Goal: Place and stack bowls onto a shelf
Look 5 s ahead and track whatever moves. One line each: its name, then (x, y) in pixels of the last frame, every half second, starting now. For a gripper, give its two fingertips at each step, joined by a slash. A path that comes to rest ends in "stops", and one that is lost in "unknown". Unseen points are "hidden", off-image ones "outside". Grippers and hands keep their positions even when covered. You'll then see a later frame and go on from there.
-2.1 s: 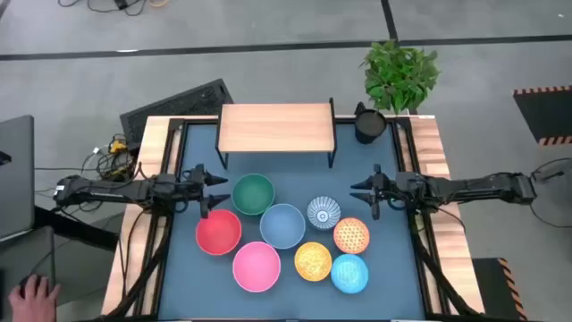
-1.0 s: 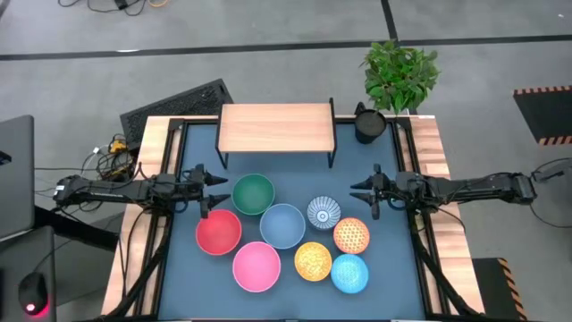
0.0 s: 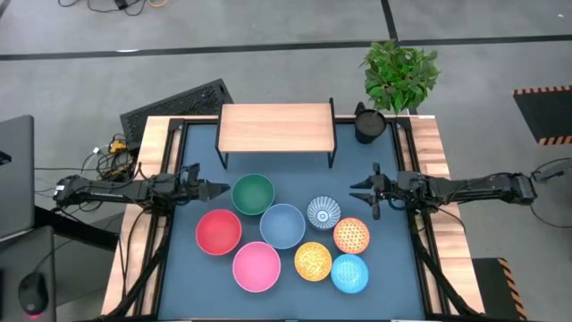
blue-and-white striped bowl: (324, 213) (324, 213) (324, 213) (324, 213) (324, 213) (324, 214) (324, 210) (319, 174) (310, 131) (310, 122) (310, 120)
robot's left gripper: (228, 187)/(230, 188) (227, 182)/(229, 183) (222, 171)/(224, 167) (210, 150)/(200, 149) (202, 153)/(204, 155) (200, 157)/(204, 160) stops
robot's right gripper: (349, 195)/(349, 188) (351, 190)/(350, 185) (351, 183)/(350, 181) (358, 168)/(356, 164) (334, 189)/(340, 181) (331, 209)/(338, 199) (334, 203)/(335, 203) (325, 166)/(326, 165) (319, 122)/(320, 121) (320, 120)/(321, 119) (318, 117)/(321, 115)

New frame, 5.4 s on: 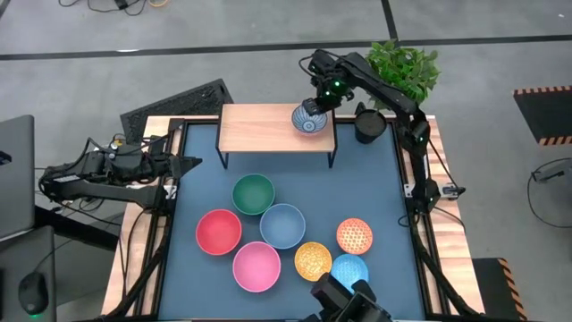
orange patterned bowl: (354, 236) (354, 236) (354, 236) (354, 236) (351, 232) (347, 226) (330, 197) (323, 135) (314, 111) stops
robot's right gripper: (318, 115)/(322, 113) (322, 126)/(327, 123) (353, 186)/(360, 182) (360, 220)/(371, 217) (363, 231)/(374, 227) (365, 233)/(366, 233) (338, 198)/(339, 197) (338, 117)/(339, 117) (324, 105)/(325, 105) (319, 113)/(320, 113) (325, 113)/(326, 113)

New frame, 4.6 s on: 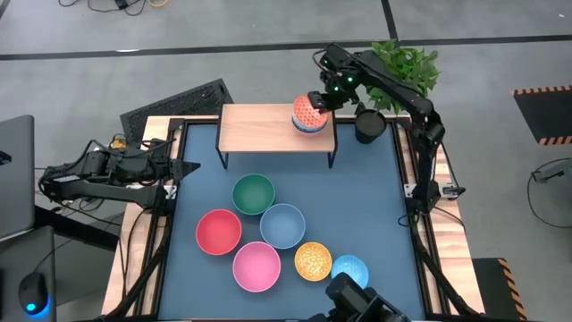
robot's right gripper: (320, 112)/(321, 112) (325, 113)/(326, 113) (323, 111)/(324, 110) (321, 112)/(324, 112) (316, 112)/(321, 111) (315, 108)/(321, 107) (312, 102)/(317, 101) (310, 99)/(313, 97) (309, 99)/(312, 98) (300, 94)/(304, 92) (303, 93)/(305, 91)

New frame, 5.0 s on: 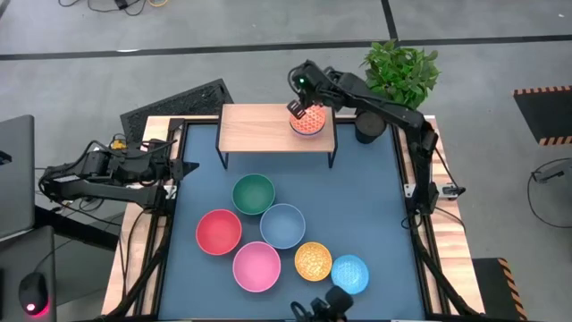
robot's right gripper: (303, 93)/(305, 91) (303, 100)/(305, 98) (302, 99)/(304, 97) (317, 113)/(319, 111) (321, 117)/(323, 115) (320, 115)/(322, 114) (321, 111)/(323, 110) (331, 174)/(332, 172) (350, 225)/(356, 216) (322, 244)/(326, 233) (316, 258)/(320, 248)

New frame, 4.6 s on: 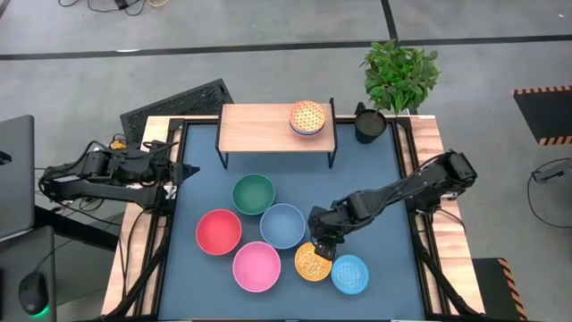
yellow patterned bowl: (313, 261) (314, 260) (315, 259) (327, 219) (322, 133) (311, 109) (310, 109) (313, 109) (310, 112) (304, 108) (305, 112)
robot's right gripper: (320, 244)/(324, 233) (316, 257)/(321, 249) (322, 245)/(322, 244) (334, 208)/(335, 207) (338, 120)/(339, 119) (319, 105)/(319, 105) (319, 105)/(320, 104) (323, 107)/(324, 107) (319, 109)/(322, 108) (311, 98)/(315, 96) (314, 101)/(318, 100)

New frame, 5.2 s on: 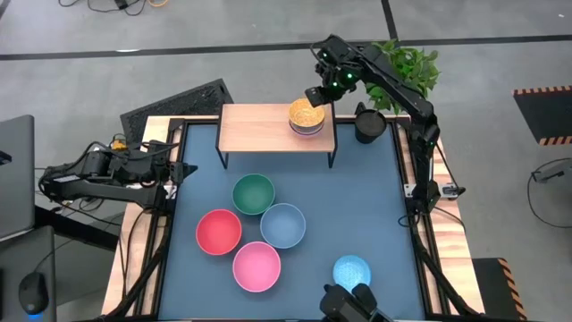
robot's right gripper: (315, 103)/(319, 102) (310, 97)/(314, 95) (322, 96)/(326, 95) (330, 92)/(332, 91) (315, 98)/(315, 98) (326, 98)/(326, 98) (328, 97)/(328, 97) (322, 107)/(323, 107) (322, 105)/(322, 105) (320, 108)/(320, 108) (319, 91)/(320, 91)

